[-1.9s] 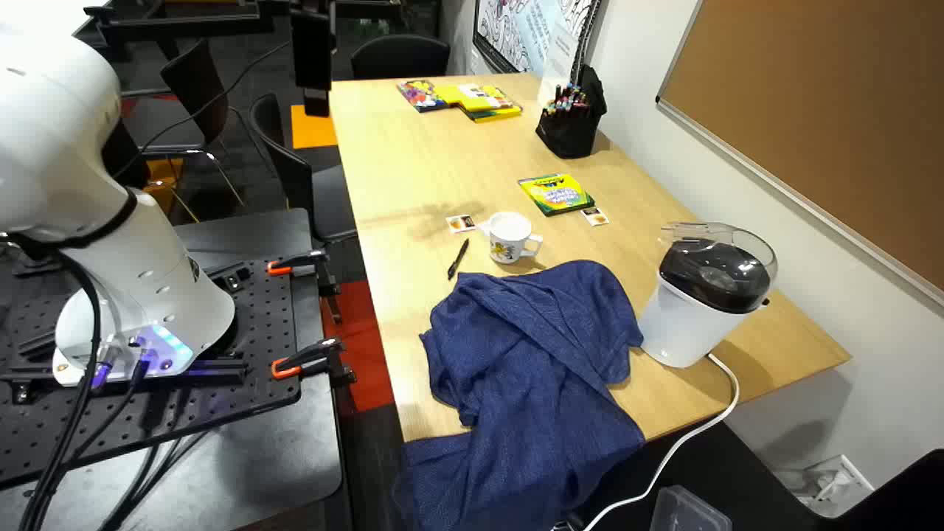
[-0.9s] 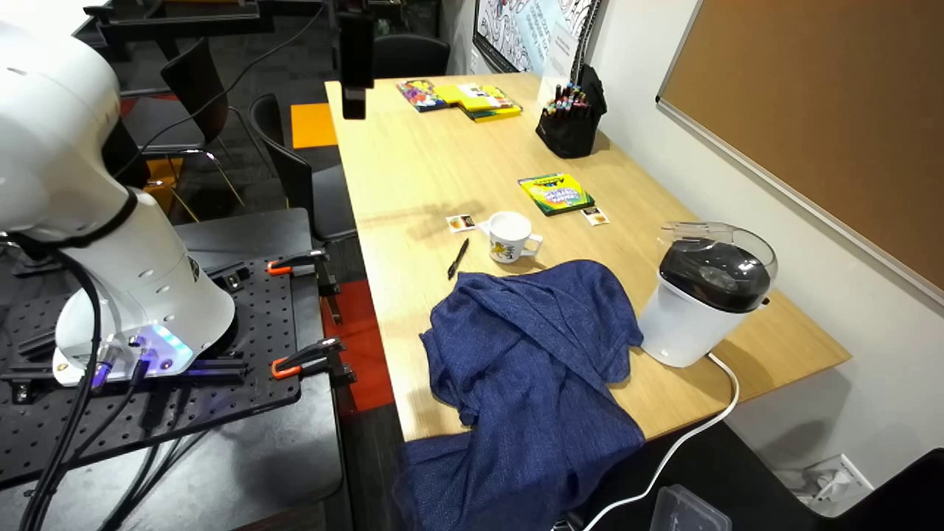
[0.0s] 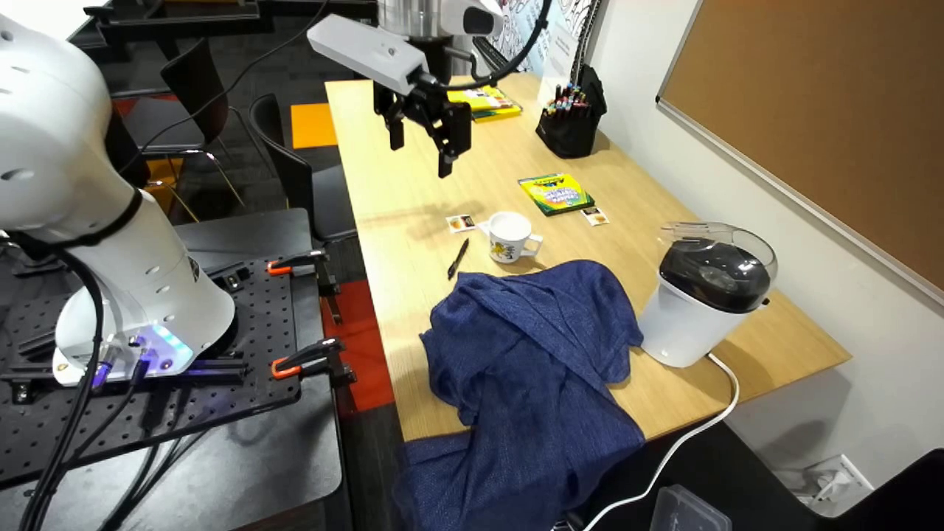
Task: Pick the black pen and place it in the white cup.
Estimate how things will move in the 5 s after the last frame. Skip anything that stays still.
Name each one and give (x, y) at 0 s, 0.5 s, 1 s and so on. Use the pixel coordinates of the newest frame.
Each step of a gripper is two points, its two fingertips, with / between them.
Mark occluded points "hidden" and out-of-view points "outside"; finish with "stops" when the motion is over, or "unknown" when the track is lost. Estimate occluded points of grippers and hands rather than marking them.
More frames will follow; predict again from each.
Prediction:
gripper: (446, 174)/(401, 150) (454, 209)/(411, 188) (452, 236)/(412, 215) (455, 239)/(415, 218) (462, 253)/(418, 240) (471, 258)/(427, 255) (474, 257)/(433, 254) (474, 257)/(435, 251) (478, 262)/(441, 255) (475, 266)/(451, 262) (470, 263)/(465, 262)

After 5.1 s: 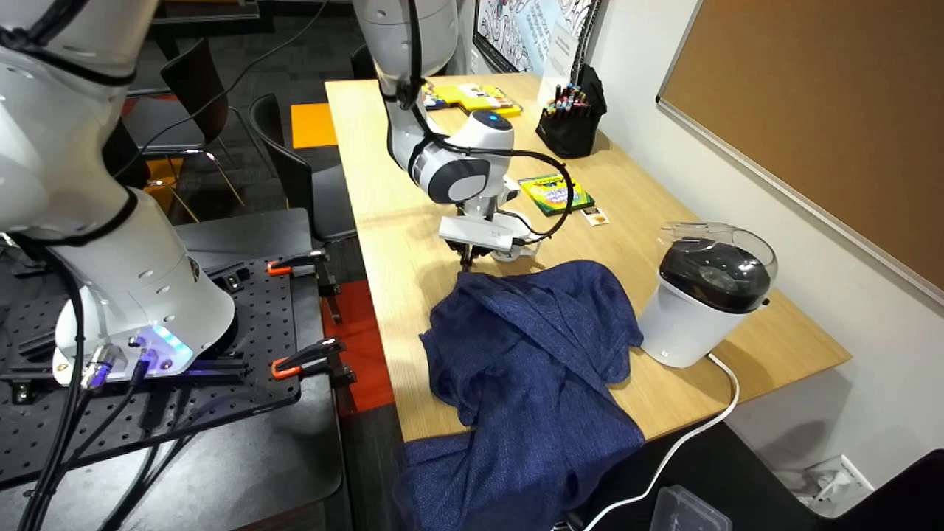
black pen: (466, 261) (463, 255) (463, 233) (471, 214) (480, 196) (484, 189) (489, 187) (504, 176) (510, 166) (513, 159) hidden
gripper: (470, 263)/(464, 262) (466, 256)/(460, 255) (467, 235)/(461, 234) (468, 216)/(462, 214) (484, 196)/(478, 194) (491, 192)/(485, 190) (494, 191)/(488, 189) (509, 176)/(503, 174) (515, 156)/(508, 155) stops

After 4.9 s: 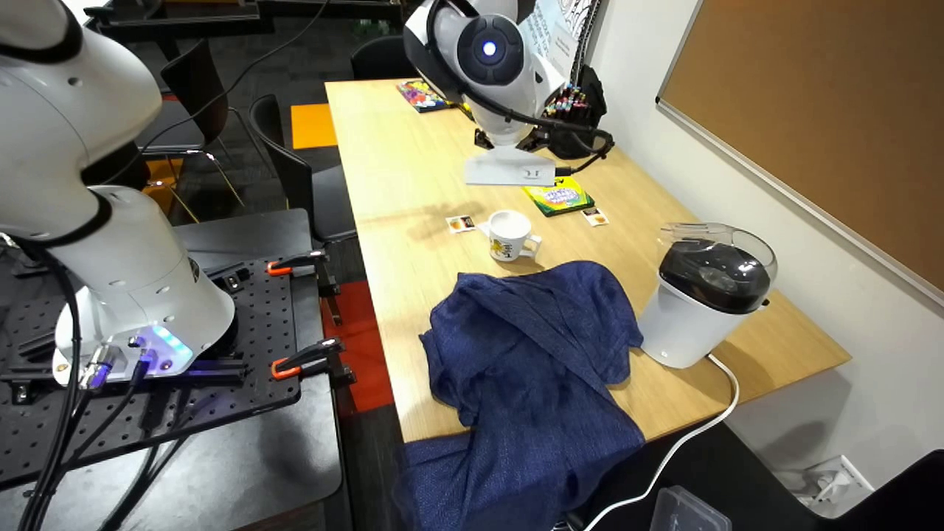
gripper: (519, 155)/(512, 155) (514, 165)/(507, 164) (508, 177)/(501, 177) (507, 185)/(500, 185) (515, 187)/(509, 187) (519, 191)/(513, 191) (527, 199)/(521, 198) (517, 207)/(510, 206) (522, 209)/(503, 206) (529, 203)/(491, 199) (520, 165)/(480, 163)

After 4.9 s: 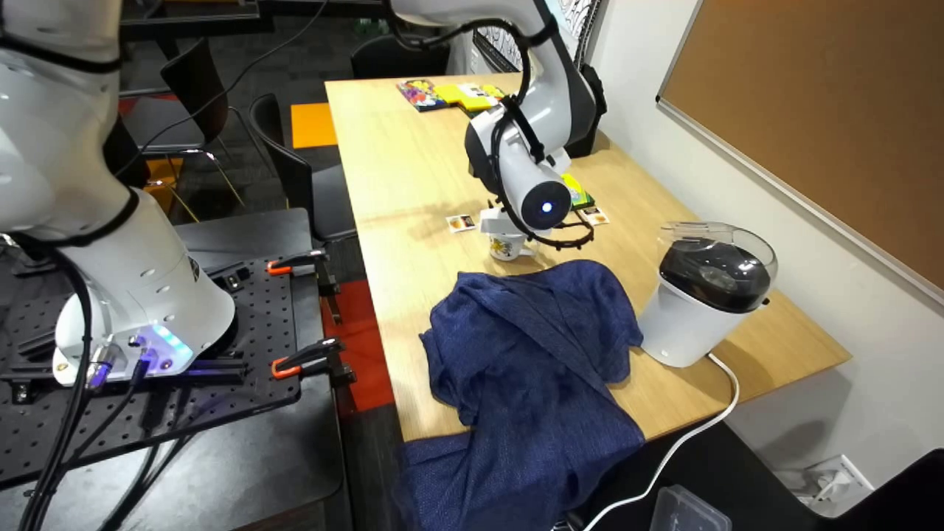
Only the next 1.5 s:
gripper: (521, 170)/(482, 167) (519, 142)/(477, 140) (534, 136)/(490, 132) (522, 152)/(482, 143)

